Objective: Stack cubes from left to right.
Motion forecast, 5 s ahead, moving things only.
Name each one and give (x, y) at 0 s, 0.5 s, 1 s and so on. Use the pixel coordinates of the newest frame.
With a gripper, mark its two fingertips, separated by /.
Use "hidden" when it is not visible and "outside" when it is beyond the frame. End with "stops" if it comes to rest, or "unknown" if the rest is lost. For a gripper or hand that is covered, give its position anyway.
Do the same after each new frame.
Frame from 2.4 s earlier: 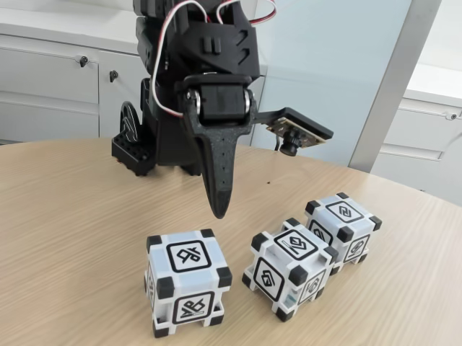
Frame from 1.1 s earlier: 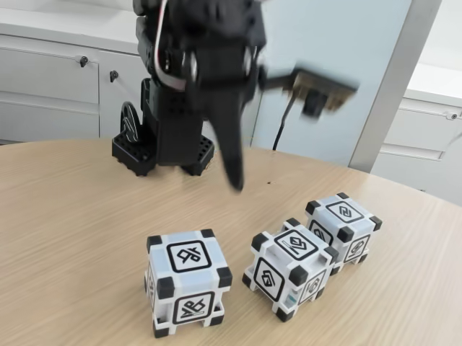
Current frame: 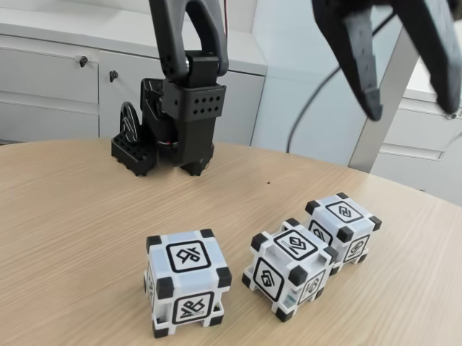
white cube with paperclip-like symbols: (341, 231) (341, 231) (341, 231) (341, 231) (341, 231) (341, 231) (341, 231) (341, 231) (326, 219) (324, 213) (341, 163)
black robot gripper: (376, 119)/(450, 112) (354, 134)/(409, 154) (320, 187)/(378, 236) (328, 204)/(389, 253) (348, 177)/(415, 212) (351, 164)/(419, 196) (329, 175)/(389, 214) (317, 187)/(373, 232) (300, 208)/(340, 252) (298, 203)/(339, 243) (310, 160)/(365, 184)

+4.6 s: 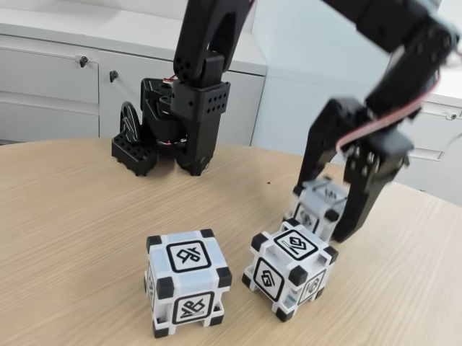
white cube with paperclip-like symbols: (323, 212) (345, 151) (277, 171) (220, 191) (200, 201) (194, 206) (191, 207) (177, 207) (181, 212) (189, 217) (197, 223)
black robot gripper: (298, 202)/(339, 241) (313, 150)/(371, 170) (252, 168)/(292, 195) (204, 188)/(224, 221) (190, 198)/(203, 234) (186, 204)/(197, 240) (183, 204)/(193, 240) (171, 205)/(178, 242) (173, 205)/(186, 247) (179, 204)/(201, 252) (184, 204)/(216, 258)

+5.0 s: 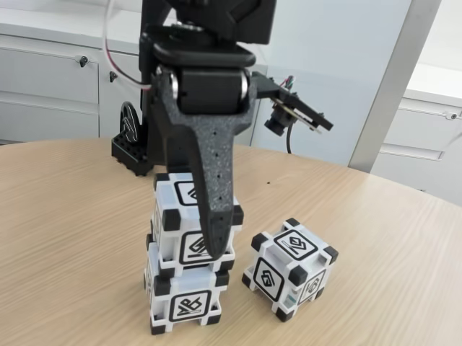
white cube with black corners and teal interior: (290, 269) (290, 269) (290, 269) (290, 269) (290, 269) (290, 269) (290, 268) (283, 260) (280, 236) (311, 174) (289, 134)
black robot gripper: (184, 204)/(216, 258) (211, 193)/(263, 237) (238, 181)/(311, 217) (264, 170)/(358, 196) (275, 194)/(368, 227) (274, 209)/(363, 249) (259, 231)/(336, 281) (251, 237)/(311, 291) (256, 220)/(306, 269) (281, 167)/(344, 204) (263, 133)/(320, 167)

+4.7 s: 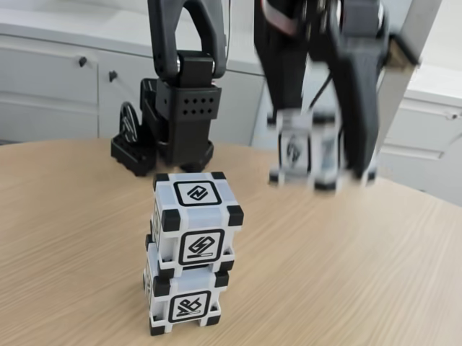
white cube with black corners and teal interior: (323, 149) (266, 124) (221, 104) (221, 110) (213, 137) (211, 138) (209, 144) (207, 150) (206, 158) (206, 166) (206, 173)
black robot gripper: (291, 146)/(359, 178) (244, 125)/(295, 159) (206, 108)/(244, 143) (206, 113)/(244, 150) (200, 136)/(234, 175) (198, 137)/(230, 177) (197, 143)/(225, 183) (195, 149)/(220, 190) (193, 132)/(215, 172) (191, 81)/(211, 114) (190, 40)/(207, 68)

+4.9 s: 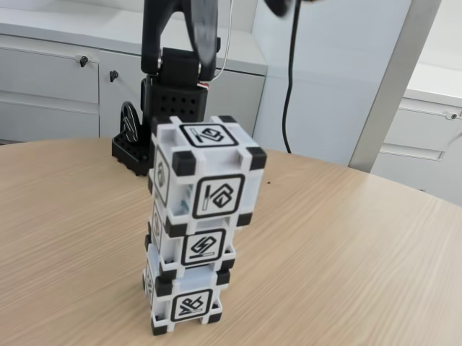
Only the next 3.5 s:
black robot gripper: (190, 40)/(207, 68) outside outside outside outside (268, 184)/(276, 193) (259, 201)/(264, 207) (256, 206)/(260, 212)

